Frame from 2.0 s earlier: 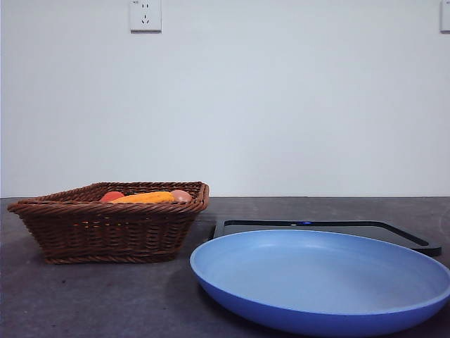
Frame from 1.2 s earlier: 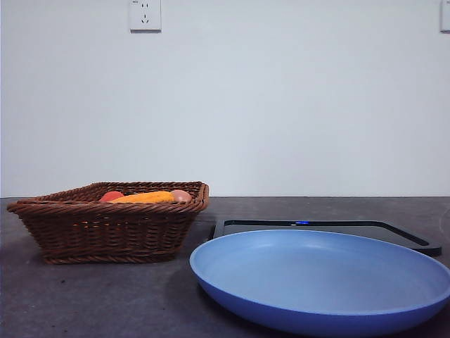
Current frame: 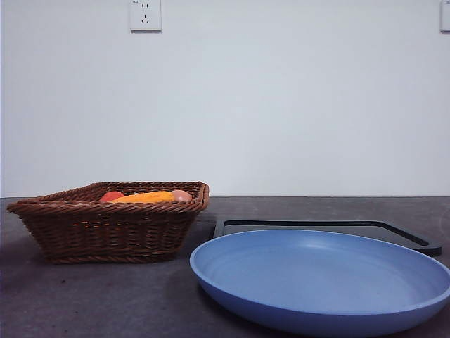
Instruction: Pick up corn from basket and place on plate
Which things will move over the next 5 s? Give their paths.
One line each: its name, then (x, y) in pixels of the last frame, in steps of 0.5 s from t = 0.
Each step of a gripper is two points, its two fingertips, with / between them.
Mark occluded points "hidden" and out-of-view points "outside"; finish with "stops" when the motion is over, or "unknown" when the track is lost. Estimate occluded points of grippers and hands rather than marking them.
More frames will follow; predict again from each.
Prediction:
blue plate: (321, 281) (321, 281) (321, 281) (320, 280) (329, 206) (330, 99) (329, 89) (328, 92) (322, 166) (283, 169) (284, 179)
orange-yellow corn cob: (141, 203) (141, 203) (141, 203) (141, 203) (141, 203) (141, 203) (141, 203) (147, 196) (197, 97) (246, 142) (256, 162)
left black gripper: outside outside outside outside (19, 85)/(48, 76) (82, 166)/(123, 158) (101, 221)/(137, 218) (120, 218)/(138, 215) (179, 115)/(204, 104) (221, 159)/(252, 152) (229, 183)/(265, 178)
right black gripper: outside (433, 120)/(449, 133) (389, 237)/(425, 250) (395, 255)/(409, 260) (402, 177)/(408, 180) (403, 82)/(409, 85) (401, 72)/(408, 75) (398, 75)/(404, 78) (389, 142)/(393, 144) (352, 160)/(356, 163) (351, 163)/(355, 166)

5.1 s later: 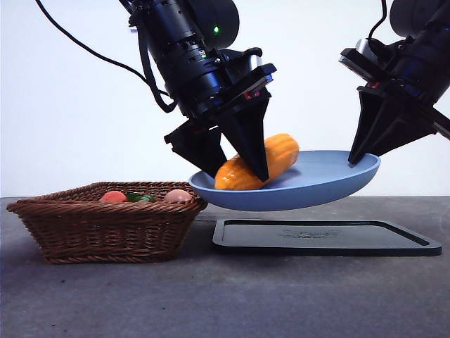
blue plate: (285, 180) (286, 181) (285, 171) (305, 175) (314, 204) (311, 225) stops
orange-yellow corn cob: (257, 164) (246, 170) (251, 152) (254, 159) (271, 190) (269, 210) stops
left black gripper: (230, 185)/(266, 180) (224, 185)/(269, 179) (235, 135)/(271, 117) (216, 71)/(249, 51) (198, 7)/(230, 0) (193, 2)/(224, 0) (189, 5)/(220, 0) (181, 7)/(210, 0) outside outside outside
right black gripper: (352, 163)/(356, 166) (354, 165)/(358, 168) (353, 162)/(357, 165) (370, 168)/(374, 171) (375, 199)/(379, 201) (373, 203)/(382, 208) (378, 137)/(405, 152) (371, 24)/(380, 35) (356, 20)/(361, 24) (345, 16)/(351, 21) (339, 13)/(345, 18)

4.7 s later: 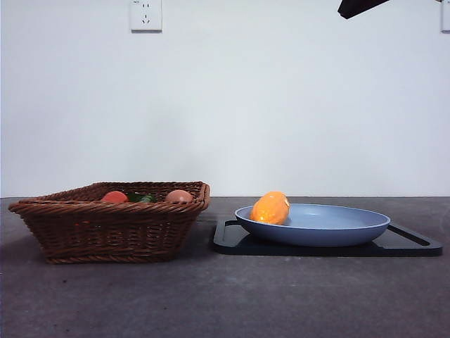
right black gripper: (340, 13)/(345, 18) (338, 12)/(344, 17) (333, 9)/(339, 14) (327, 4)/(332, 9) (324, 0)/(329, 4) (323, 0)/(328, 4) (323, 0)/(328, 4) (323, 0)/(328, 4) outside outside outside

